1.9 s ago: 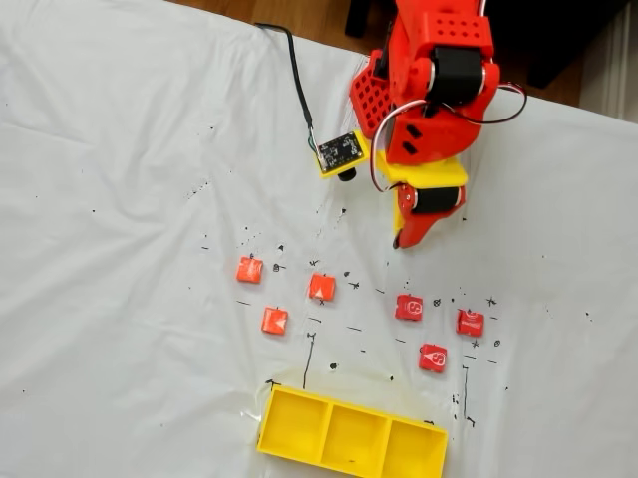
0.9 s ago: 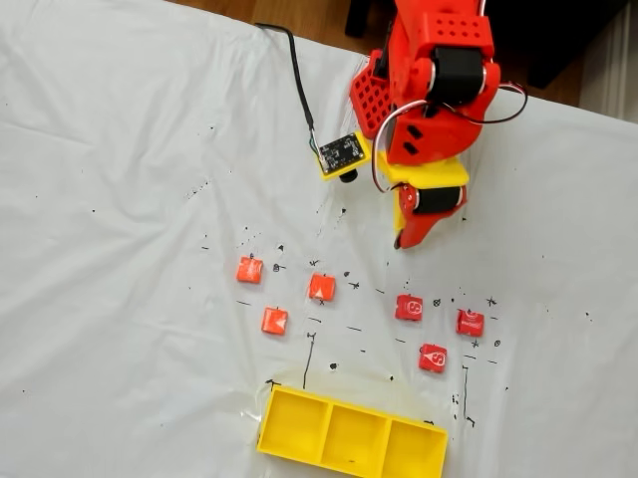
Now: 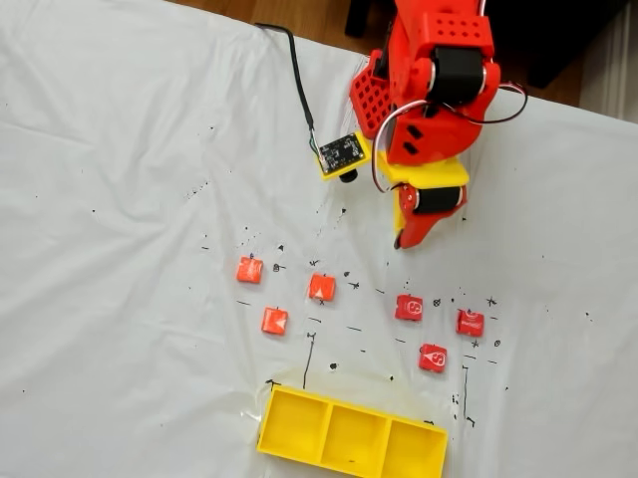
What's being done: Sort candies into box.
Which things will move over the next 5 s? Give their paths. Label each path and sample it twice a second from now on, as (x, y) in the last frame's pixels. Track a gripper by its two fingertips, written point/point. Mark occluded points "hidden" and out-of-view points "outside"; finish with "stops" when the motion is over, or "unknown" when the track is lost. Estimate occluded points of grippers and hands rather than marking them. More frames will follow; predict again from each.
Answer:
red and yellow gripper: (398, 248)/(397, 241) (435, 242)/(431, 238) (442, 245)/(437, 239) (470, 241)/(467, 234) (478, 260)/(476, 253) (478, 301)/(477, 284) (479, 348)/(478, 299) (485, 364)/(480, 306) (476, 360)/(473, 307) (467, 356)/(467, 309) (469, 340)/(467, 311)

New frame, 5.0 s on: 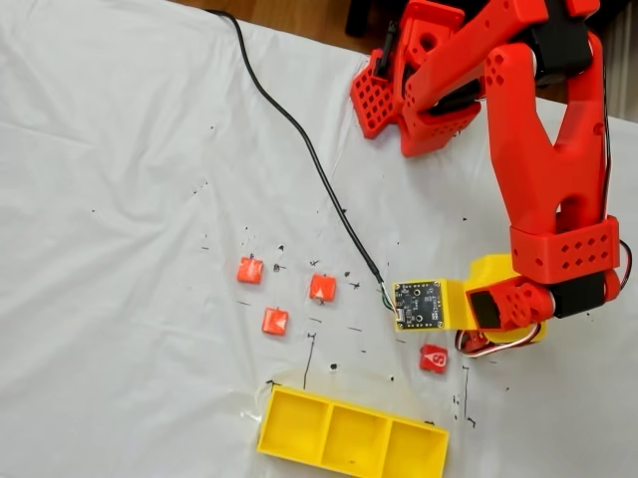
red wrapped candy: hidden hidden hidden hidden hidden (403, 436) (396, 455) stops
red and yellow gripper: (469, 340)/(467, 311) (469, 326)/(467, 301) (442, 396)/(443, 370) (416, 467)/(420, 440) (414, 472)/(418, 445) (420, 476)/(418, 442) (424, 437)/(424, 421) (437, 378)/(436, 368) (438, 371)/(437, 353) (435, 378)/(434, 350) (432, 385)/(431, 346)

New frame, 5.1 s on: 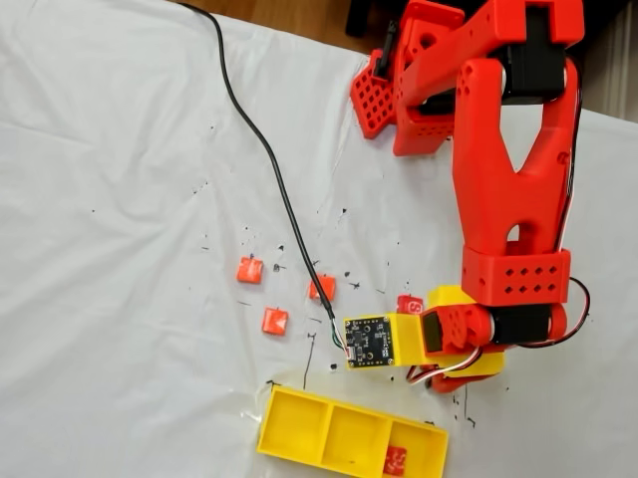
red wrapped candy: hidden hidden (406, 389) (376, 417) (355, 438) (348, 426) (355, 423) stops
red and yellow gripper: (432, 386)/(431, 346) (419, 395)/(419, 360) (407, 404)/(408, 374) (375, 434)/(377, 404) (352, 462)/(357, 425) (357, 468)/(356, 424) (368, 417)/(369, 391) (404, 324)/(403, 312) (413, 334)/(408, 291) (413, 349)/(407, 295) (411, 344)/(408, 294)

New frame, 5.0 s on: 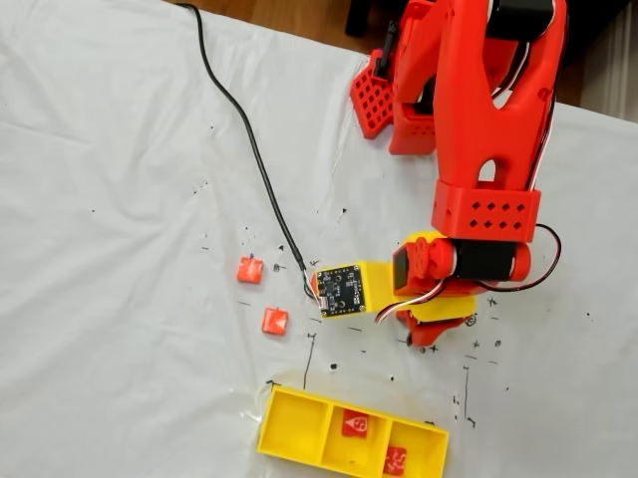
red wrapped candy: (409, 308) (409, 308) hidden (313, 368) hidden hidden hidden (306, 415) stops
red and yellow gripper: (411, 344)/(408, 294) (410, 329)/(408, 295) (376, 343)/(377, 315) (306, 396)/(312, 365) (288, 431)/(295, 402) (283, 450)/(291, 415) (279, 469)/(290, 415) (301, 391)/(302, 380) (313, 330)/(315, 314) (321, 301)/(322, 274) (322, 321)/(323, 276)

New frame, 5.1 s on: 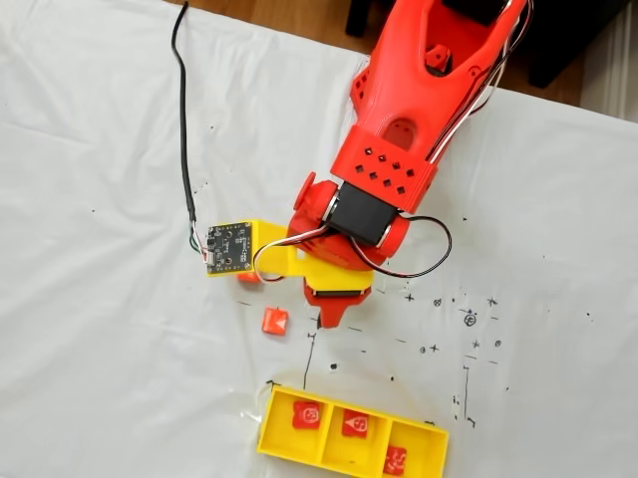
orange wrapped candy: hidden hidden hidden hidden (359, 331) (387, 384) (414, 437) (412, 445) (402, 441) (397, 439) (397, 439)
red and yellow gripper: (322, 325)/(323, 276) (321, 323)/(322, 274) (322, 313)/(323, 275) (332, 311)/(334, 284) (359, 348)/(361, 318) (388, 402)/(389, 371) (416, 457)/(416, 425) (424, 471)/(422, 436) (426, 476)/(422, 438) (408, 448)/(405, 418) (360, 374)/(361, 363)

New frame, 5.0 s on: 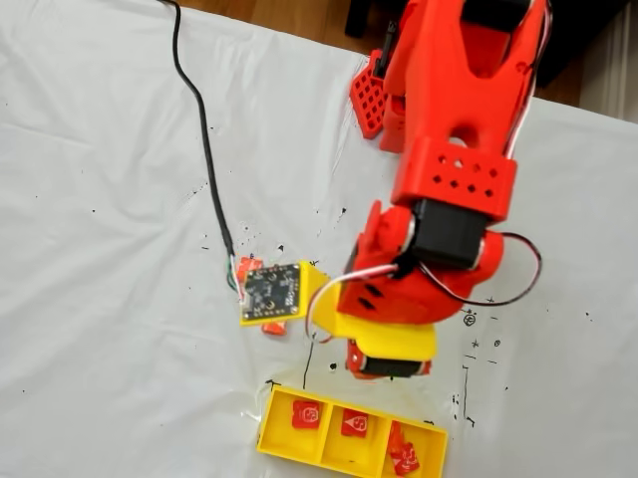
orange wrapped candy: (274, 321) (274, 321) hidden hidden hidden hidden hidden hidden (319, 351) (349, 396) (356, 435)
red and yellow gripper: (360, 374)/(361, 363) (300, 320)/(301, 309) (277, 333)/(280, 301) (264, 344)/(269, 299) (266, 351)/(271, 304) (268, 359)/(275, 308) (272, 350)/(277, 309) (285, 344)/(288, 316) (311, 364)/(315, 335) (346, 416)/(350, 384) (352, 457)/(357, 423)

